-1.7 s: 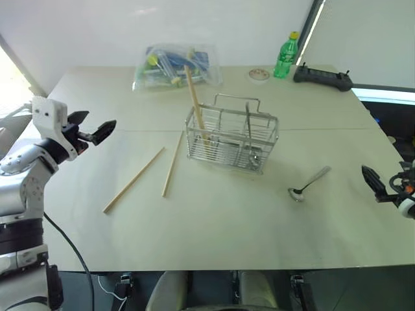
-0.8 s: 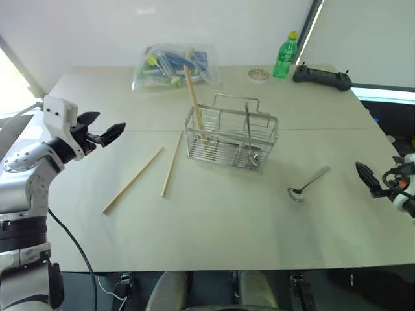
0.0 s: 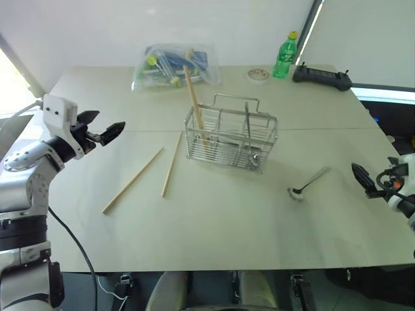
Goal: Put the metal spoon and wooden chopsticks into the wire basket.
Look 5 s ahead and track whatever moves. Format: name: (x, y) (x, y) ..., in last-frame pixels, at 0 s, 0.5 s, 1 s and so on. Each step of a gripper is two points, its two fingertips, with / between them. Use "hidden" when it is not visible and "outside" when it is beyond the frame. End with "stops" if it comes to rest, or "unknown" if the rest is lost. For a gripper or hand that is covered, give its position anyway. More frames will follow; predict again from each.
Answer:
metal spoon: (308, 185) (308, 185) (308, 185) (308, 185) (306, 184) (300, 185) (293, 149) (278, 79) (254, 107) (250, 132) (253, 132)
left gripper: (100, 111)/(125, 122) (150, 128)/(164, 151) (193, 145)/(197, 178) (204, 156)/(204, 190) (203, 153)/(205, 188) (201, 142)/(205, 176) (199, 122)/(204, 154) (202, 108)/(208, 139) (203, 103)/(210, 134) (185, 106)/(194, 135) (152, 120)/(162, 146)
right gripper: (351, 163)/(388, 157) (330, 170)/(352, 152) (311, 178)/(319, 152) (303, 193)/(298, 167) (300, 195)/(296, 180) (292, 190)/(292, 187) (287, 147)/(288, 140) (271, 73)/(275, 64) (246, 84)/(260, 79) (263, 119)/(279, 101) (278, 160)/(289, 129)

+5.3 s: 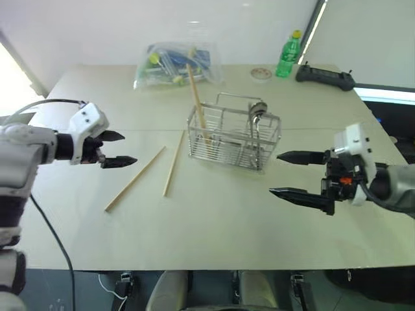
wooden chopstick: (134, 181) (134, 181) (134, 181) (132, 170) (120, 104) (158, 58) (186, 63) (204, 84) (219, 101) stops
left gripper: (125, 137)/(137, 160) (148, 141)/(162, 155) (158, 141)/(171, 154) (165, 146)/(167, 148) (126, 54)/(128, 56) (154, 9)/(158, 9) (174, 1)/(185, 0) (183, 3)/(205, 1) (172, 0)/(204, 0) (171, 60)/(195, 66) (170, 119)/(186, 132)
right gripper: (269, 190)/(276, 157) (263, 200)/(272, 167) (264, 214)/(274, 181) (263, 213)/(274, 179) (266, 207)/(276, 174) (265, 204)/(275, 171) (265, 201)/(277, 170) (265, 198)/(279, 168) (264, 196)/(278, 167) (260, 200)/(275, 170) (257, 203)/(271, 174)

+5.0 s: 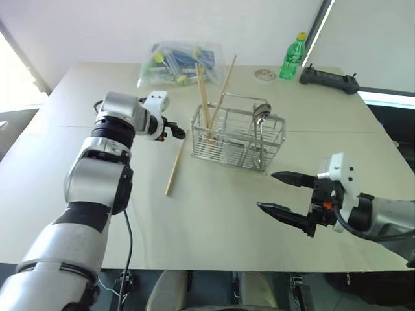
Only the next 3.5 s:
wooden chopstick: (173, 164) (173, 163) (171, 162) (159, 109) (147, 36) (189, 44) (206, 58) (206, 98)
left gripper: (170, 123)/(185, 136) (179, 129)/(192, 140) (179, 135)/(184, 138) (157, 79)/(160, 81) (128, 0)/(132, 0) (183, 1)/(187, 2) (206, 24)/(210, 25) (200, 40)/(228, 49)
right gripper: (257, 203)/(271, 174) (257, 202)/(273, 174) (260, 201)/(276, 174) (261, 201)/(277, 172) (262, 200)/(276, 171) (260, 203)/(274, 174) (262, 202)/(277, 174) (263, 196)/(279, 169)

